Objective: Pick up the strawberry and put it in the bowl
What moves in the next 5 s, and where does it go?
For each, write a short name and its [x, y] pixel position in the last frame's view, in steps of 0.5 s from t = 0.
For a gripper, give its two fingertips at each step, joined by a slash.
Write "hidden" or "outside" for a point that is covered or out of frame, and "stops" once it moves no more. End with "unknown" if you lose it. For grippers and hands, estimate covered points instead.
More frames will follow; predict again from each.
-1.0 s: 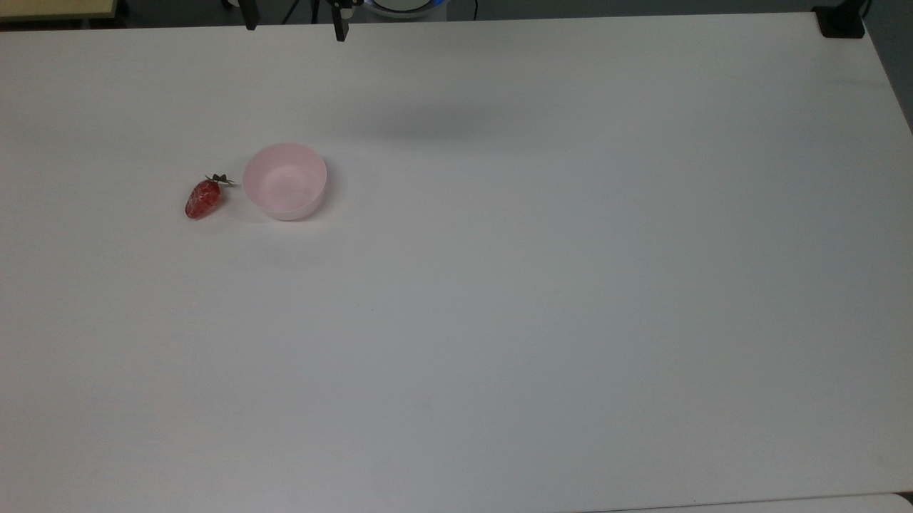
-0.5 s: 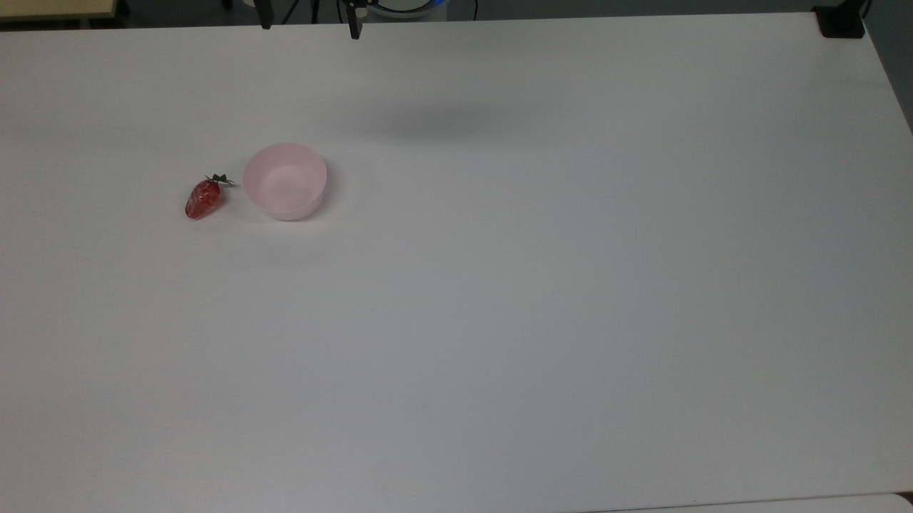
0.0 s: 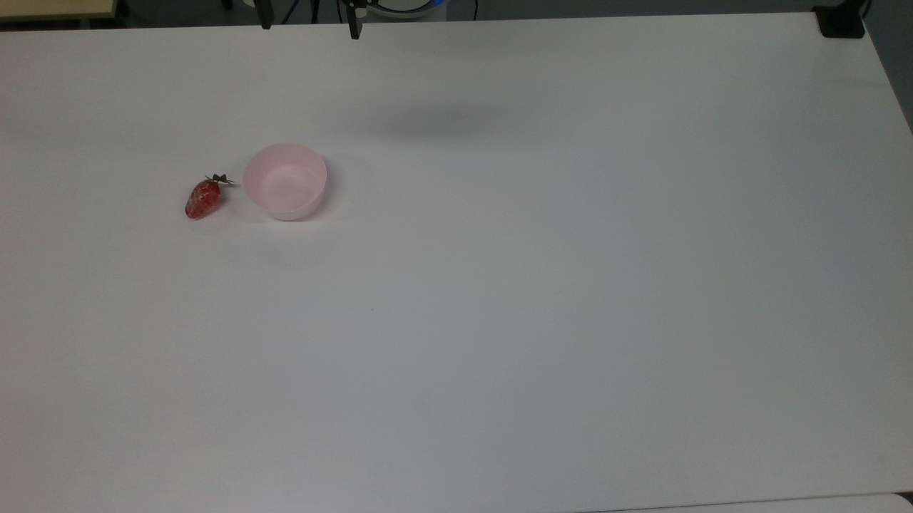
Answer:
red strawberry: [205, 197] [205, 197] [205, 197] [205, 197] [205, 197] [207, 199] [215, 198] [242, 157] [284, 173] [297, 185] [298, 187]
gripper: [270, 25]/[349, 32] [211, 34]/[281, 51] [154, 63]/[204, 98] [142, 136]/[185, 172] [172, 170]/[206, 205] [197, 196]/[222, 222] [208, 208]/[223, 222] [232, 163]/[253, 172] [279, 177]/[301, 184] [260, 171]/[309, 187] [253, 90]/[316, 103]

